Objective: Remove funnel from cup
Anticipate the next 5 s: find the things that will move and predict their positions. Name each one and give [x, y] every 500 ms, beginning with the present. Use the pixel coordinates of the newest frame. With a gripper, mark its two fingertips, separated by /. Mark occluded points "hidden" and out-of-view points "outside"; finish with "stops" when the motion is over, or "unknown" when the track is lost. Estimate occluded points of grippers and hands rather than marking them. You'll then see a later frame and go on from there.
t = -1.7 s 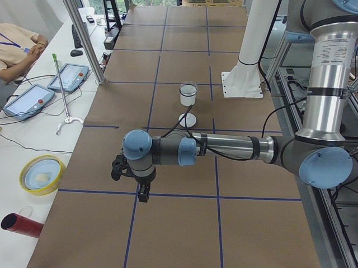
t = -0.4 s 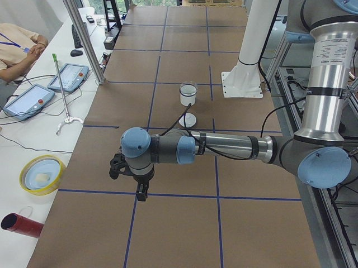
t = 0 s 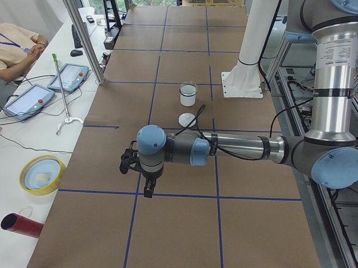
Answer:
clear glass funnel: [189, 89] [189, 89] [189, 89] [189, 89] [189, 89] [189, 89] [189, 89] [189, 89] [189, 87] [184, 84] [168, 81]
robot's left gripper: [150, 193]/[155, 173] [148, 165]/[153, 147] [151, 119]/[147, 104] [172, 94]/[164, 83] [187, 83]/[179, 76] [189, 86]/[182, 78] [188, 88]/[181, 81] [188, 88]/[184, 84] [186, 85]/[186, 85] [183, 76]/[183, 76] [168, 68]/[168, 68]

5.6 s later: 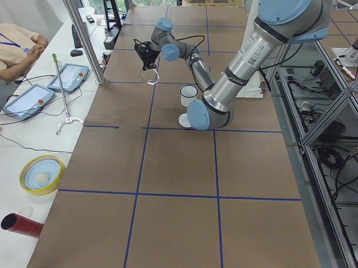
clear glass funnel: [149, 77] [133, 89] [132, 95] [133, 99] stops
robot's left gripper: [141, 72]/[141, 71] [126, 83]/[126, 83] [124, 91]/[124, 91] [130, 92]/[129, 91] [131, 93]/[130, 92] [138, 98]/[133, 88] [155, 104]/[149, 93] [171, 117]/[165, 107] [187, 118]/[180, 108] [193, 120]/[186, 111] [193, 121]/[187, 113]

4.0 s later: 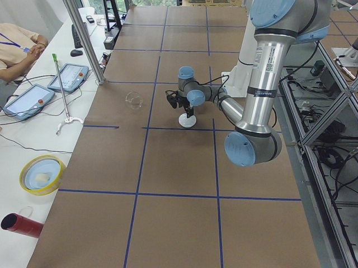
white round lid: [187, 120] [187, 120] [187, 120] [187, 120] [187, 120] [187, 121] [186, 118] [182, 108] [179, 97] [178, 87] [182, 85]
robot's left gripper: [188, 118]/[181, 108] [193, 120]/[186, 111] [193, 121]/[187, 113] [193, 121]/[187, 114] [192, 121]/[188, 116] [190, 121]/[186, 115] [188, 122]/[184, 116] [188, 121]/[185, 117] [184, 111]/[181, 107] [180, 84]/[176, 81] [188, 86]/[185, 83]

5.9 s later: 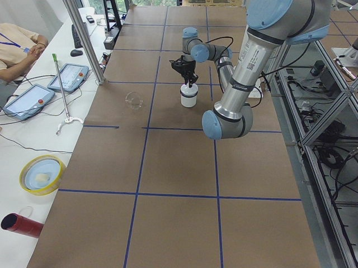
robot's left gripper: [190, 88]/[187, 85] [191, 88]/[187, 86] [191, 89]/[188, 86] [191, 89]/[188, 87] [192, 89]/[186, 85] [183, 88]/[178, 82] [160, 98]/[158, 90] [138, 131]/[141, 120] [129, 176]/[135, 159] [140, 189]/[146, 168] [147, 196]/[153, 174]

